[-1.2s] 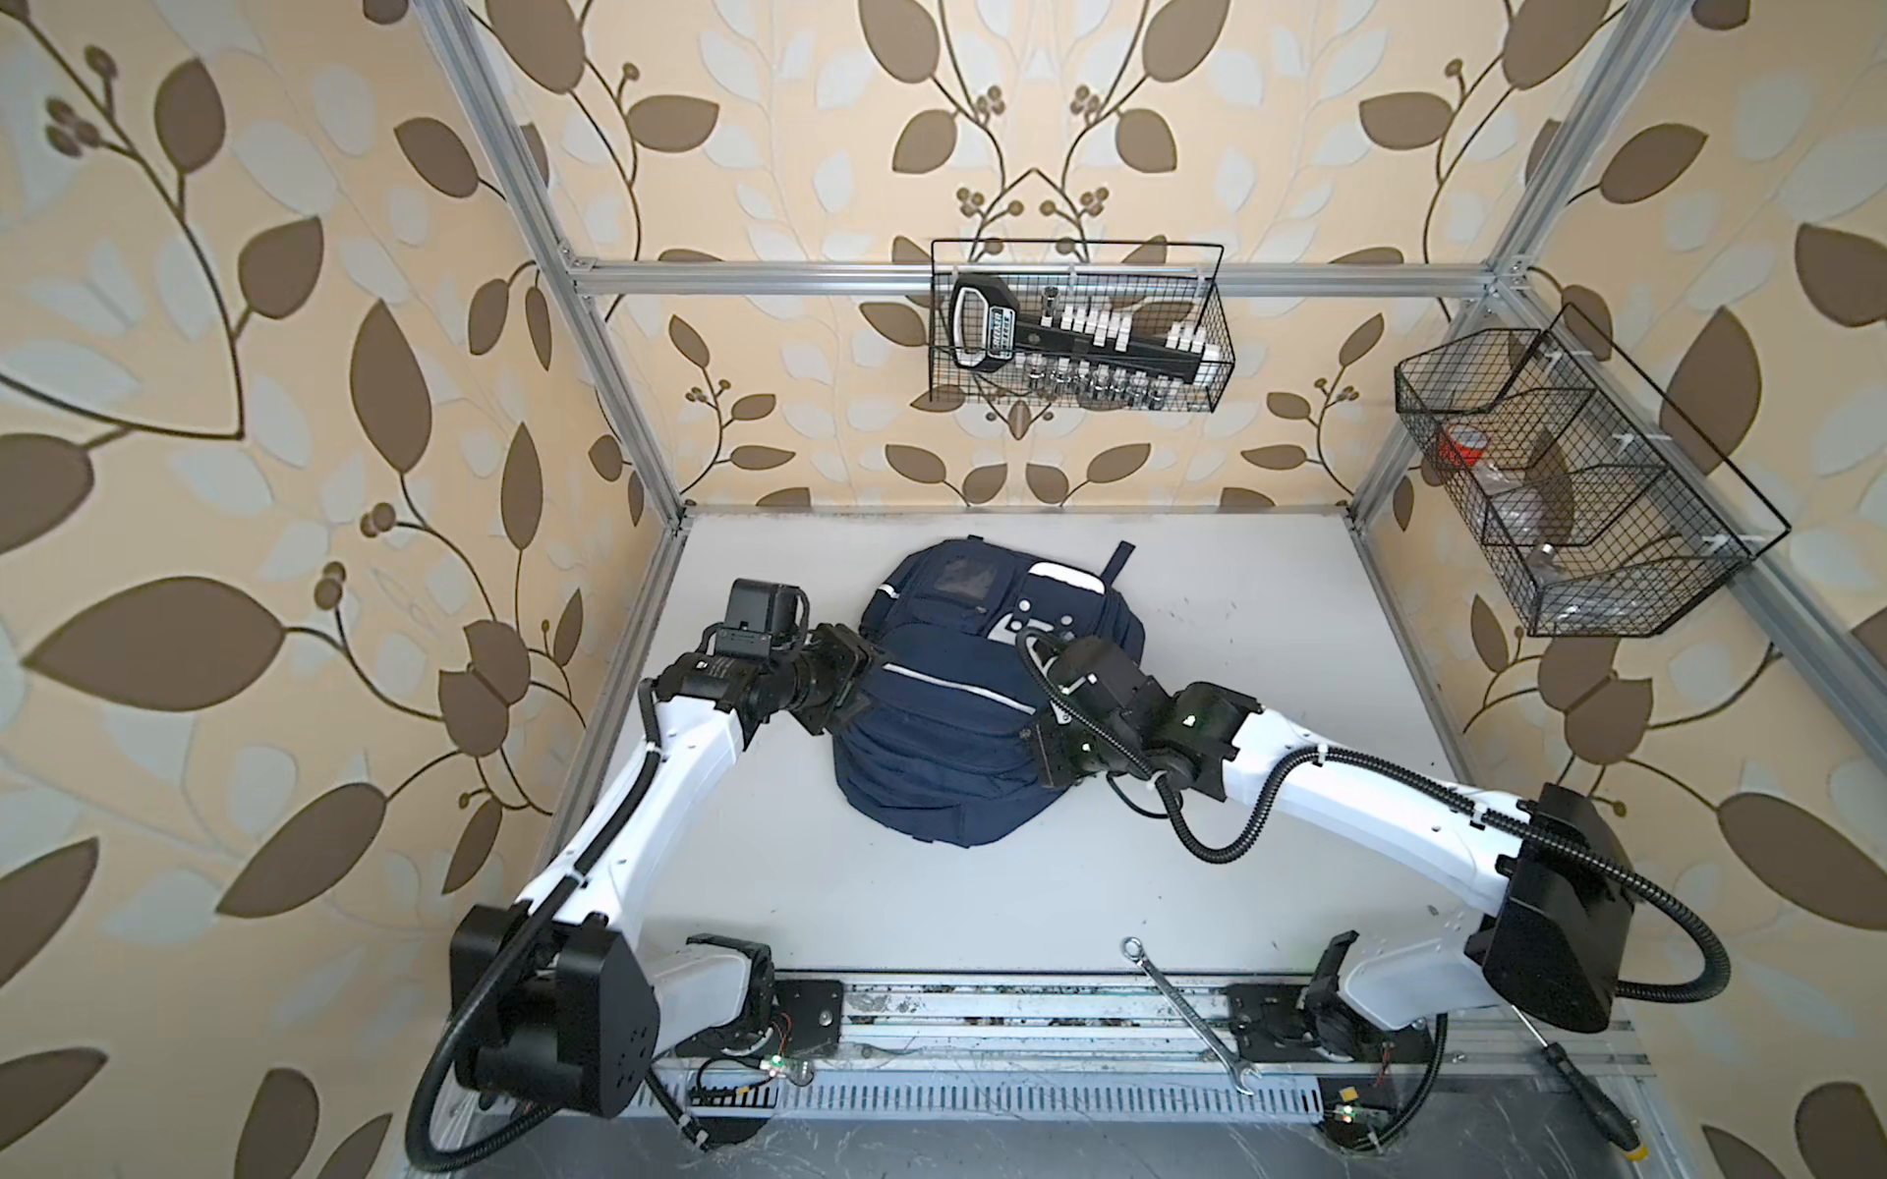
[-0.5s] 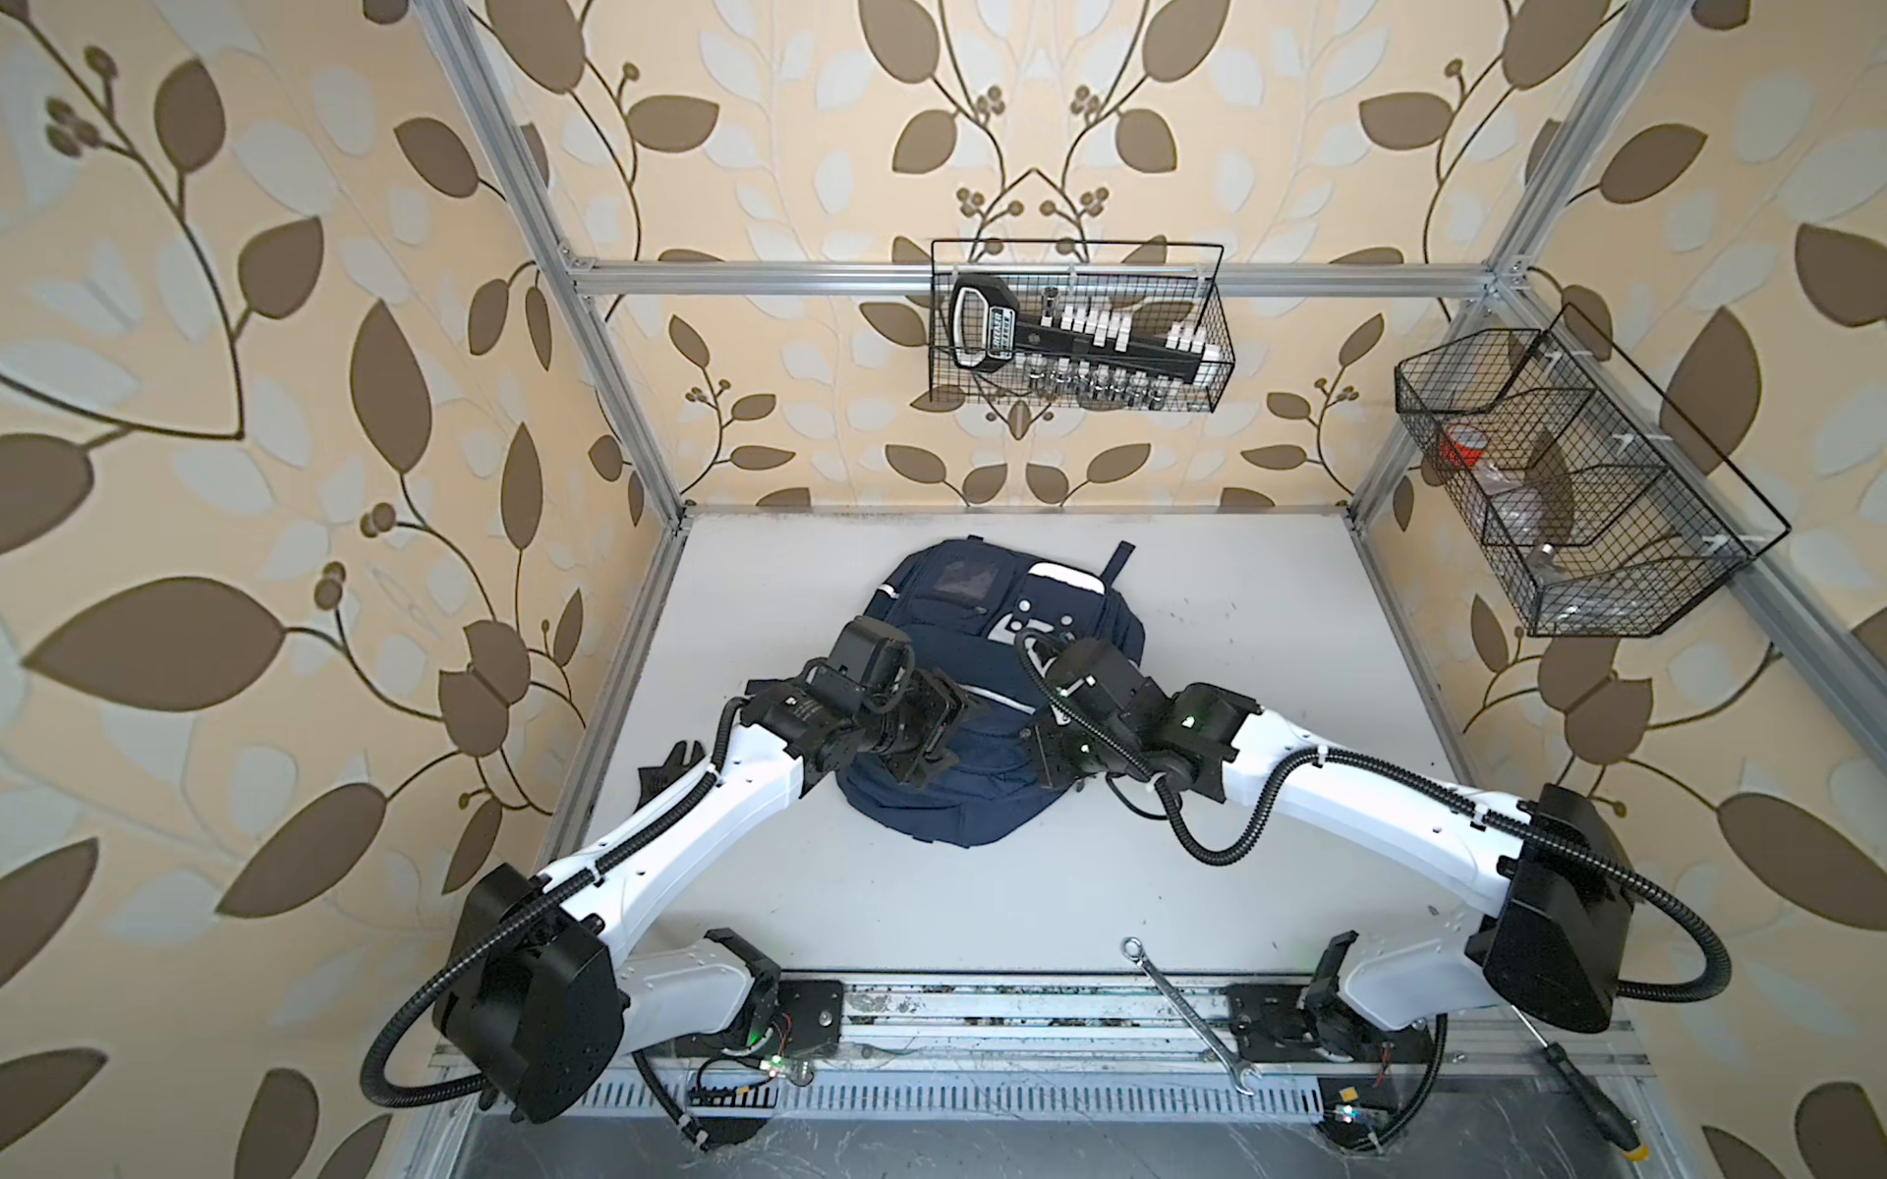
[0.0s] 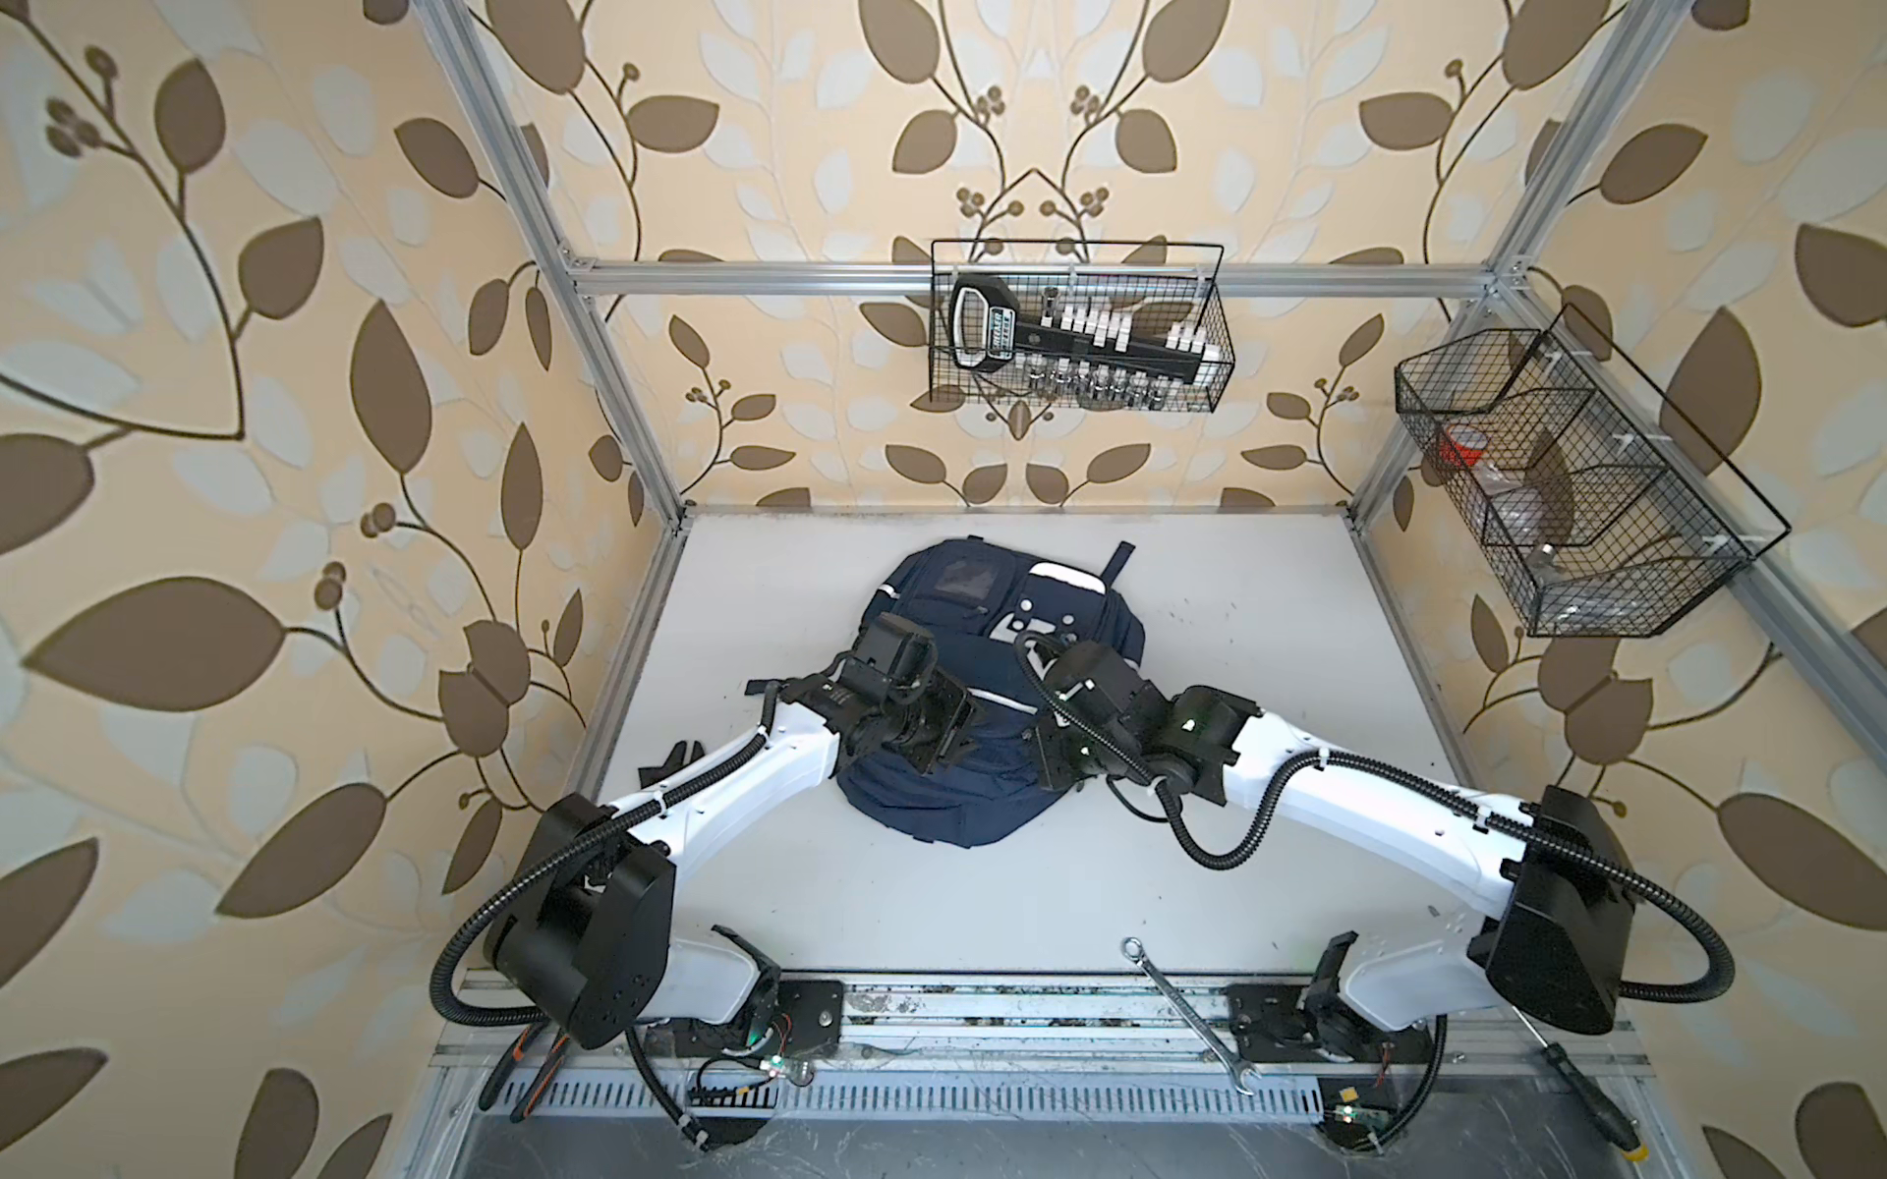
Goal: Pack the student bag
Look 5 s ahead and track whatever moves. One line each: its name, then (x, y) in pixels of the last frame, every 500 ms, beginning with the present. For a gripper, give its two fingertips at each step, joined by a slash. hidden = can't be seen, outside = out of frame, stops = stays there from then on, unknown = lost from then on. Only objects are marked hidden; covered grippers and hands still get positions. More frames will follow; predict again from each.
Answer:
robot's left gripper: (982, 741)/(995, 717) (991, 719)/(992, 716) (991, 719)/(993, 717) (993, 720)/(994, 718) (993, 720)/(994, 718) (994, 726)/(996, 724) (1025, 717)/(1026, 715) (998, 707)/(1059, 669) (788, 626)/(870, 616) (730, 714)/(802, 700) (751, 702)/(820, 692)
robot's right gripper: (1033, 747)/(1035, 746) (1064, 721)/(1066, 720) (1076, 709)/(1078, 708) (1071, 717)/(1073, 717) (1066, 723)/(1068, 722) (1073, 720)/(1110, 712) (1176, 651)/(1224, 660) (1212, 674)/(1263, 691) (1288, 672)/(1349, 699) (1293, 703)/(1371, 735) (1244, 674)/(1316, 684)

